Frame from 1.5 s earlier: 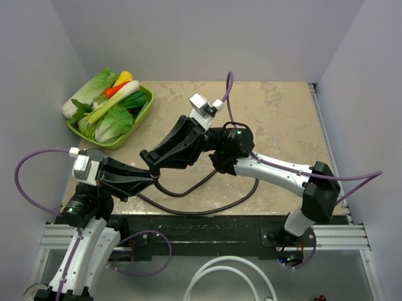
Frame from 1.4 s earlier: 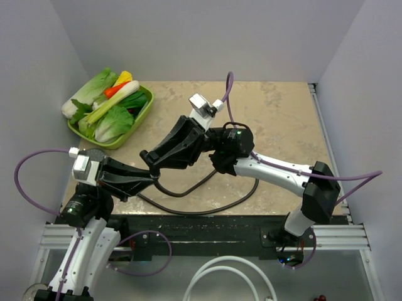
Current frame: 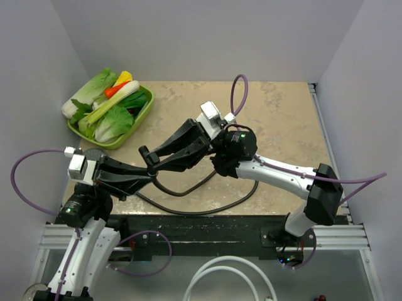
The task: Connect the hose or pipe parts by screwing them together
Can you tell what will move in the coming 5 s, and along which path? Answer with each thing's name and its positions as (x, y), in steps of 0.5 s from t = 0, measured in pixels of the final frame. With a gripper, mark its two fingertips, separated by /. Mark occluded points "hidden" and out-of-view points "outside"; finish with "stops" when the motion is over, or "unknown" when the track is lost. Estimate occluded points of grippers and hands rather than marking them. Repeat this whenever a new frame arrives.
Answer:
small black pipe fitting: (149, 157) (149, 157) (149, 157) (152, 155) (155, 152) (158, 150) (161, 147) (160, 145) (160, 145) stops
robot's left gripper: (154, 171)/(154, 175) (154, 172)/(154, 175) (155, 171)/(155, 174) (156, 170)/(156, 174) (158, 166)/(158, 169) (159, 162)/(159, 165) (160, 162)/(160, 165) (159, 159)/(159, 162) (159, 159)/(159, 162) (159, 158)/(159, 160) (160, 156)/(160, 159)
robot's right gripper: (152, 165)/(147, 157) (152, 165)/(148, 158) (151, 165)/(147, 158) (150, 163)/(147, 156) (153, 158)/(151, 151) (150, 155)/(149, 148) (156, 152)/(157, 145) (157, 148)/(157, 141) (155, 148)/(156, 142) (154, 147)/(157, 141) (156, 145)/(160, 140)

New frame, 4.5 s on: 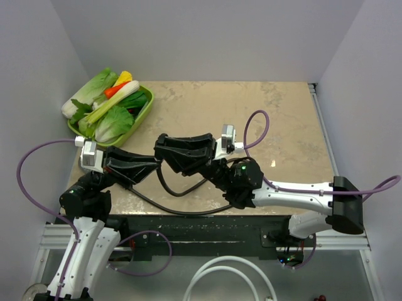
small black pipe fitting: (161, 144) (163, 144) (164, 143) (160, 141) (157, 151) (180, 142) (178, 136) (172, 142) (165, 149) stops
robot's left gripper: (159, 158)/(159, 160) (160, 156)/(160, 159) (160, 155)/(161, 157) (160, 155)/(161, 157) (160, 153)/(161, 156) (154, 150)/(155, 153) (155, 161)/(155, 164) (155, 157)/(155, 160) (155, 158)/(155, 161) (154, 156)/(155, 165) (154, 159)/(154, 160)
robot's right gripper: (154, 148)/(157, 141) (156, 145)/(159, 140) (157, 144)/(161, 139) (156, 142)/(161, 138) (141, 156)/(148, 152) (152, 163)/(159, 158) (170, 134)/(177, 129) (155, 150)/(161, 145) (152, 153)/(158, 148) stops

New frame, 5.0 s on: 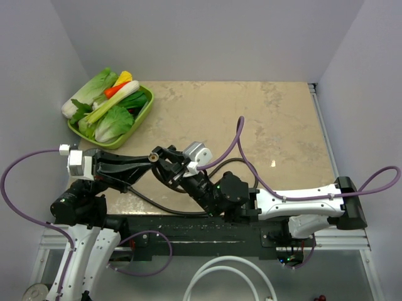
dark flexible shower hose: (197, 186) (194, 188) (189, 191) (186, 194) (186, 194) (187, 193) (196, 189) (215, 183) (219, 185) stops
small black pipe fitting: (163, 150) (167, 154) (178, 156) (202, 155) (223, 158) (229, 155) (236, 148) (245, 137) (239, 133) (242, 136) (240, 139)
robot's left gripper: (153, 158)/(153, 160) (152, 152)/(154, 162) (154, 154)/(154, 154) (163, 154)/(170, 164) (186, 181)/(189, 199) (178, 186)/(182, 202) (195, 176)/(195, 177) (245, 146)/(245, 146) (232, 144)/(231, 164) (193, 128)/(197, 150) (188, 161)/(174, 179)
robot's right gripper: (151, 155)/(157, 150) (147, 162)/(153, 156) (148, 165)/(153, 159) (193, 156)/(199, 153) (219, 155)/(225, 152) (219, 155)/(225, 152) (225, 147)/(231, 144) (238, 132)/(245, 129) (231, 132)/(238, 129) (230, 135)/(237, 132) (228, 139)/(235, 136)

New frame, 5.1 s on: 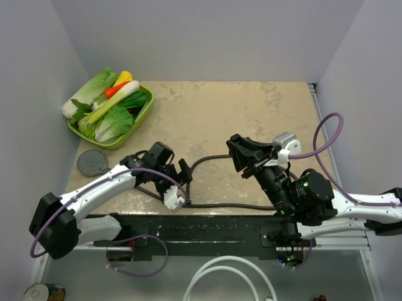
dark flexible shower hose: (219, 185) (219, 185) (219, 185) (219, 185) (219, 185) (219, 185) (219, 185) (219, 185) (219, 188) (219, 191) (218, 193)
small black pipe fitting: (240, 140) (246, 141) (251, 142) (250, 142) (249, 143) (249, 143) (250, 143) (250, 143) (242, 144) (234, 144) (212, 140)
robot's left gripper: (192, 172)/(175, 186) (200, 197)/(183, 204) (199, 194)/(188, 198) (194, 200)/(185, 204) (195, 201)/(187, 204) (195, 200)/(188, 203) (194, 200)/(190, 202) (198, 201)/(193, 202) (208, 155)/(207, 161) (196, 158)/(197, 165) (188, 163)/(189, 170)
robot's right gripper: (229, 139)/(235, 136) (236, 140)/(242, 137) (241, 141)/(247, 138) (240, 142)/(246, 139) (239, 142)/(245, 139) (240, 143)/(246, 140) (241, 142)/(247, 140) (241, 143)/(247, 140) (241, 142)/(247, 139) (220, 146)/(226, 142) (189, 155)/(194, 148)

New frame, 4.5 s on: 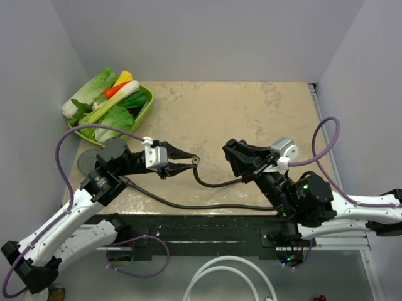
small black pipe fitting: (235, 144) (213, 140) (192, 139) (181, 157) (183, 166) stops
robot's left gripper: (196, 157)/(197, 164) (189, 162)/(190, 169) (187, 174)/(187, 181) (188, 176)/(187, 183) (186, 173)/(186, 180) (186, 174)/(185, 181) stops
robot's right gripper: (223, 146)/(229, 142) (189, 156)/(194, 149) (183, 146)/(186, 138) (177, 168)/(176, 160) (181, 174)/(179, 167) (180, 171)/(178, 163) stops

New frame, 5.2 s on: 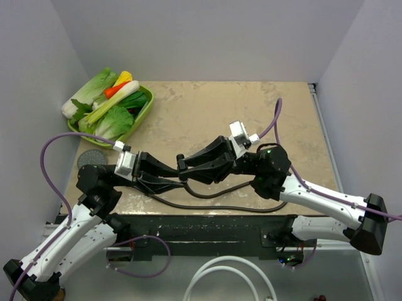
dark flexible shower hose: (217, 196) (216, 195) (215, 194) (215, 194) (214, 194) stops
small black pipe fitting: (182, 166) (184, 160) (186, 155) (183, 154) (180, 153) (177, 152) (176, 149) (176, 148) (172, 163) (171, 164) (189, 135)
robot's left gripper: (185, 176)/(184, 183) (186, 171)/(185, 178) (184, 165)/(184, 172) (181, 164)/(181, 171) (179, 164)/(179, 171) (176, 163)/(176, 170) (174, 161)/(174, 168) (175, 159)/(175, 166) (173, 146)/(175, 151) (172, 147)/(173, 154) (174, 155)/(175, 162)
robot's right gripper: (180, 171)/(178, 163) (183, 168)/(183, 160) (184, 159)/(184, 152) (180, 159)/(180, 152) (177, 161)/(177, 153) (173, 161)/(174, 153) (169, 157)/(171, 150) (167, 156)/(170, 149) (156, 172)/(160, 165) (161, 168)/(165, 161) (177, 141)/(181, 133)

